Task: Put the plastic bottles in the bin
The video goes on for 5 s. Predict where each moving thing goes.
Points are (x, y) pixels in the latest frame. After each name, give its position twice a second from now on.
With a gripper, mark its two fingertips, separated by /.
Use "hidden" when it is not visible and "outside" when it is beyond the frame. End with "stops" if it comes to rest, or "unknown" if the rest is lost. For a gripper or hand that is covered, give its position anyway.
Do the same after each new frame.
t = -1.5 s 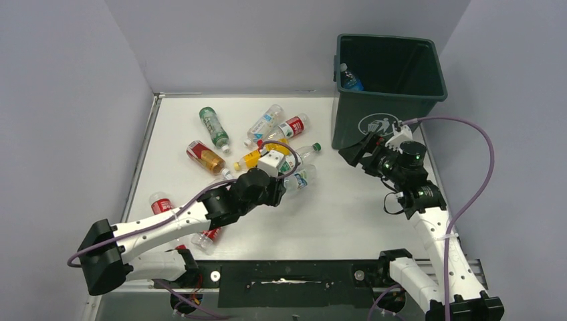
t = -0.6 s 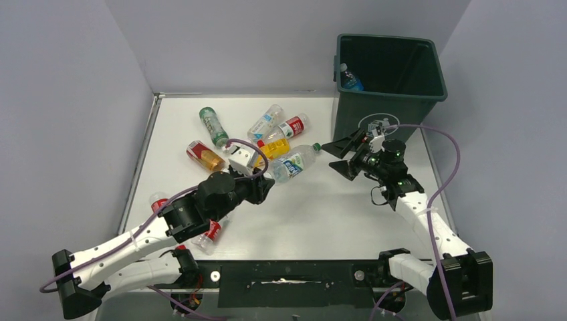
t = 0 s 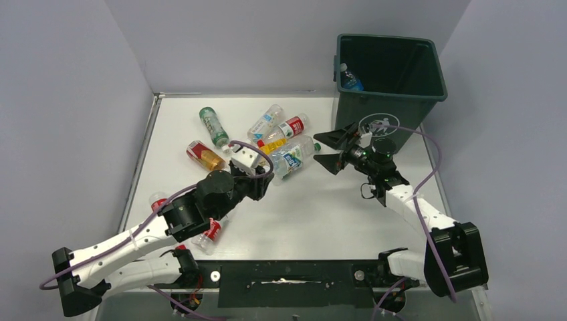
clear bottle with blue-green label and white cap: (289, 159) (290, 158) (292, 158) (293, 156) (313, 124) (355, 95) (393, 77) (407, 68) (397, 76) (377, 91) hidden
robot's left gripper: (265, 168)/(272, 172) (267, 165)/(274, 169) (274, 170)/(280, 175) (271, 167)/(289, 181) (257, 155)/(279, 171) (257, 168)/(279, 182) (259, 176)/(280, 190) (262, 180)/(284, 192) (253, 181)/(277, 189) (247, 178)/(271, 183) (254, 172)/(278, 181)
robot's right gripper: (314, 137)/(314, 156) (305, 137)/(304, 157) (301, 135)/(299, 152) (298, 136)/(299, 147) (312, 107)/(318, 116) (373, 61)/(385, 69) (407, 52)/(421, 62) (424, 46)/(433, 57) (421, 30)/(430, 43) (387, 33)/(408, 46) (364, 102)/(386, 111)

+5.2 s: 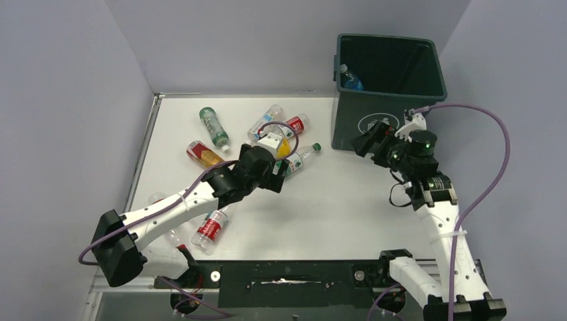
robot's left gripper: (256, 167)/(280, 177) (258, 169)/(281, 179) (259, 167)/(282, 178) (255, 166)/(277, 176) (257, 165)/(279, 175) (264, 164)/(285, 176) (270, 169)/(284, 177) (271, 172)/(285, 179) (269, 175)/(284, 181) (265, 182)/(281, 188) (264, 183)/(280, 189)
robot's right gripper: (352, 141)/(373, 149) (348, 176)/(367, 183) (345, 181)/(363, 188) (343, 179)/(360, 186) (341, 178)/(358, 185) (341, 179)/(358, 186) (341, 180)/(358, 187) (341, 181)/(358, 188) (340, 182)/(357, 189) stops

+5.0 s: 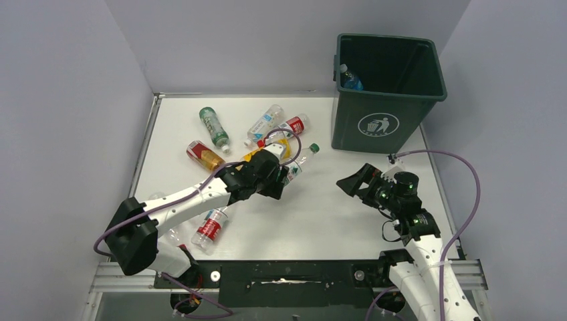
clear bottle with green label and green cap: (294, 169) (296, 166) (296, 169) (296, 171) (296, 171) (296, 171) (296, 172) (299, 175) (306, 183) (309, 189) (310, 189)
robot's left gripper: (264, 183)/(280, 189) (266, 182)/(282, 188) (266, 185)/(281, 191) (266, 186)/(281, 192) (266, 186)/(281, 192) (265, 187)/(281, 193) (265, 187)/(281, 193) (268, 189)/(283, 195) (279, 196)/(293, 204) (283, 201)/(296, 209) (282, 200)/(298, 209)
robot's right gripper: (338, 182)/(354, 191) (335, 181)/(351, 189) (330, 180)/(345, 188) (327, 181)/(342, 189) (325, 182)/(341, 190) (325, 183)/(340, 190) (324, 183)/(340, 191) (325, 172)/(340, 179) (324, 163)/(340, 171) (331, 161)/(336, 164) (332, 160)/(337, 163)

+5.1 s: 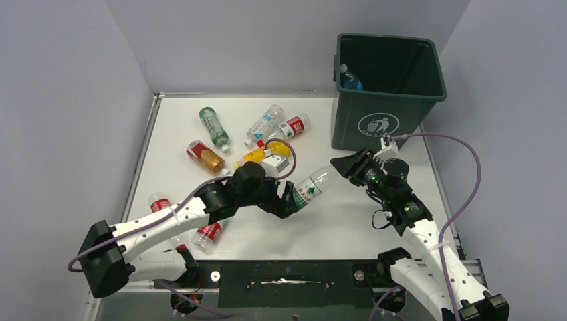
robot's left gripper: (280, 198)/(297, 208) (276, 197)/(294, 207) (273, 196)/(291, 206) (272, 192)/(291, 202) (270, 189)/(289, 199) (260, 184)/(280, 194) stops
robot's right gripper: (333, 161)/(337, 164) (333, 165)/(337, 167) (333, 166)/(338, 169) (333, 167)/(338, 170) (334, 169)/(338, 172) (334, 164)/(339, 167) (335, 163)/(340, 166) (338, 154)/(342, 156) (341, 153)/(346, 155) (345, 154)/(350, 156) (347, 154)/(351, 156)

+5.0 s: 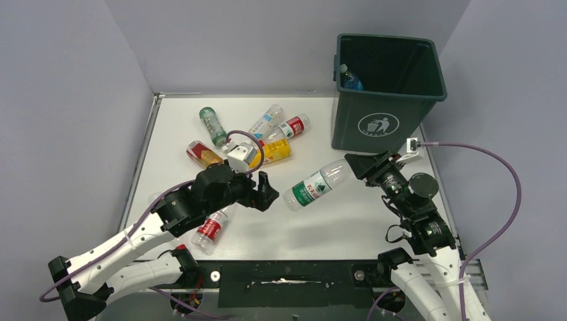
clear bottle with green label and green cap: (318, 184) (328, 155) (363, 100) (397, 73) hidden hidden hidden hidden hidden hidden hidden
clear bottle with red label and red cap: (214, 223) (214, 223) (214, 223) (214, 223) (214, 223) (214, 223) (214, 223) (214, 223) (214, 223) (225, 226) (239, 229)
robot's left gripper: (257, 183)/(277, 192) (252, 180)/(273, 189) (248, 185)/(270, 193) (239, 193)/(262, 199) (232, 197)/(256, 201) (231, 192)/(255, 196) (233, 172)/(255, 177) (224, 192)/(248, 193) (213, 201)/(236, 201) (221, 211)/(241, 213) (240, 213)/(255, 216)
robot's right gripper: (347, 154)/(351, 156) (357, 129)/(363, 130) (394, 73)/(402, 77) (462, 52)/(467, 58) (430, 53)/(441, 71) (400, 70)/(417, 80) (373, 126)/(389, 134) (368, 139)/(385, 146) (363, 155)/(380, 160) (361, 157)/(378, 162) (361, 162)/(378, 167)

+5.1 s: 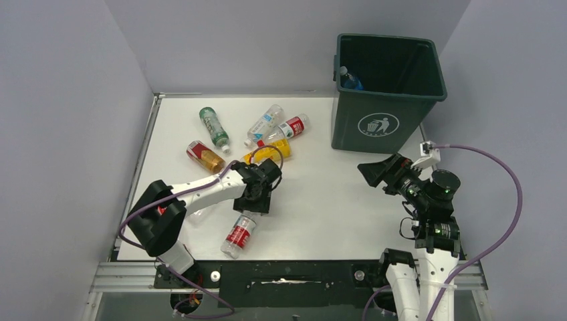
clear bottle with red label and red cap: (243, 230) (261, 216) (276, 202) (291, 189) (301, 177) (305, 176) (309, 175) (317, 151) (347, 102) (399, 50) (369, 73)
robot's left gripper: (245, 211)/(259, 213) (261, 200)/(275, 201) (277, 185)/(290, 185) (292, 171)/(305, 170) (301, 161)/(313, 159) (307, 164)/(316, 160) (302, 165)/(318, 156) (274, 149)/(294, 147) (224, 149)/(247, 144) (217, 152)/(240, 147) (215, 158)/(238, 154)
robot's right gripper: (360, 164)/(377, 169) (358, 168)/(375, 174) (352, 175)/(367, 180) (346, 180)/(358, 183) (315, 188)/(329, 187) (300, 190)/(316, 189) (301, 187)/(311, 186) (305, 171)/(316, 170) (334, 102)/(348, 101) (383, 61)/(393, 64) (382, 46)/(401, 53)

